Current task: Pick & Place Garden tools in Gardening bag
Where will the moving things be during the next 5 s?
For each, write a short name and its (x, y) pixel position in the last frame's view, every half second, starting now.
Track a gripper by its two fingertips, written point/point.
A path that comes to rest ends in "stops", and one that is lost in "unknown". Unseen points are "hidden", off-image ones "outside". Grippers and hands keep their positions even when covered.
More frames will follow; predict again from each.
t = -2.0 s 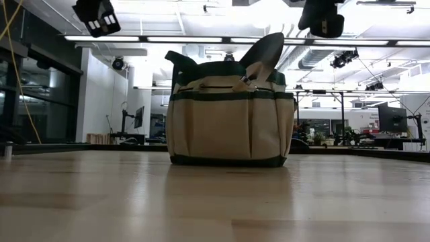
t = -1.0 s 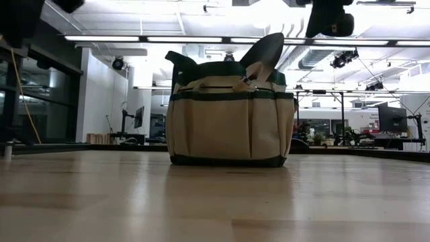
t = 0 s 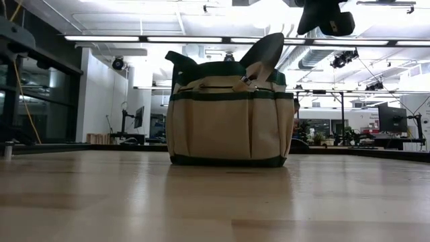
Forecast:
green pruning shears: hidden hidden hidden hidden (1, 157) hidden (1, 155) (4, 155) (24, 131) (46, 102) hidden
robot's left gripper: outside outside outside outside outside outside outside outside outside (80, 66)/(82, 61) outside
robot's right gripper: (300, 33)/(300, 33) (300, 33)/(300, 33) (300, 33)/(300, 33) (300, 33)/(300, 33) (300, 33)/(300, 33) (300, 33)/(300, 33) (300, 33)/(300, 33) (300, 33)/(300, 33) (300, 33)/(300, 33) outside outside

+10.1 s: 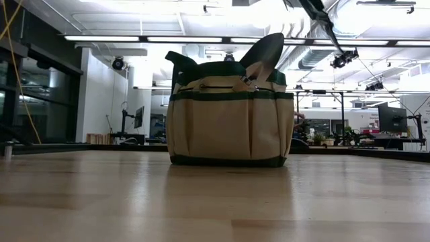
green pruning shears: (318, 13) (311, 33) (302, 49) (285, 50) (273, 58) (272, 70) (273, 69) (271, 67) (293, 47) (296, 46) (292, 50)
robot's right gripper: outside outside (276, 10)/(276, 13) (261, 7)/(261, 11) (251, 11)/(251, 14) (248, 22)/(249, 25) (251, 22)/(251, 25) (246, 16)/(246, 19) (266, 7)/(267, 10) outside (282, 2)/(281, 6)

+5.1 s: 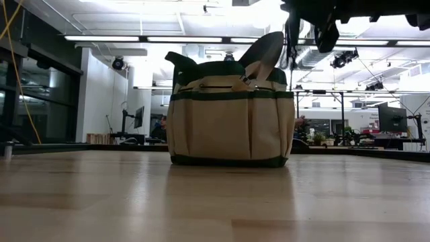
green pruning shears: (292, 50) (289, 59) (286, 72) (279, 82) (281, 92) (284, 96) (284, 96) (286, 95) (292, 96) (299, 97) (303, 98)
tan and green gardening bag: (230, 114) (230, 114) (230, 113) (229, 113) (230, 113) (230, 114) (230, 114) (231, 114) (237, 114) (246, 114) (250, 114)
robot's right gripper: (280, 1)/(280, 5) (273, 13)/(273, 17) (271, 28)/(271, 31) (261, 37)/(261, 40) (262, 57)/(262, 59) (262, 58)/(262, 61) (262, 54)/(262, 60) (272, 49)/(272, 58) (282, 2)/(278, 29) (283, 47)/(284, 68) (283, 57)/(285, 76)

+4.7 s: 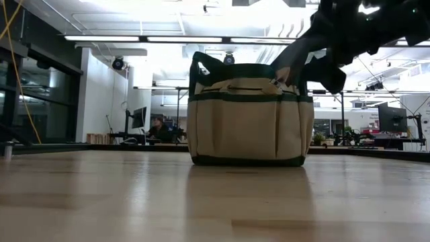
robot's left gripper: outside outside outside outside outside outside outside outside outside (104, 10)/outside (124, 42)/(112, 17)
robot's right gripper: (282, 56)/(284, 76) (284, 53)/(285, 73) (288, 40)/(286, 60) (291, 48)/(290, 67) (293, 50)/(291, 68) (310, 48)/(307, 65) (340, 53)/(340, 75) (345, 24)/(342, 47) (340, 13)/(332, 38) (347, 3)/(335, 28) (342, 29)/(333, 52)

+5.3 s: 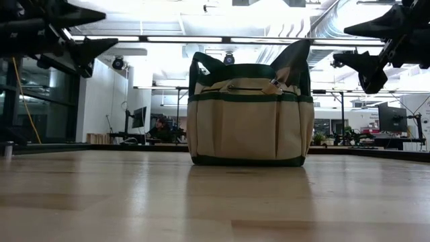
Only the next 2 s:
robot's left gripper: (119, 44)/(109, 21) (112, 61)/(101, 41) (109, 64)/(98, 41) stops
robot's right gripper: (343, 32)/(333, 55) (343, 32)/(333, 54) (336, 48)/(332, 67) stops

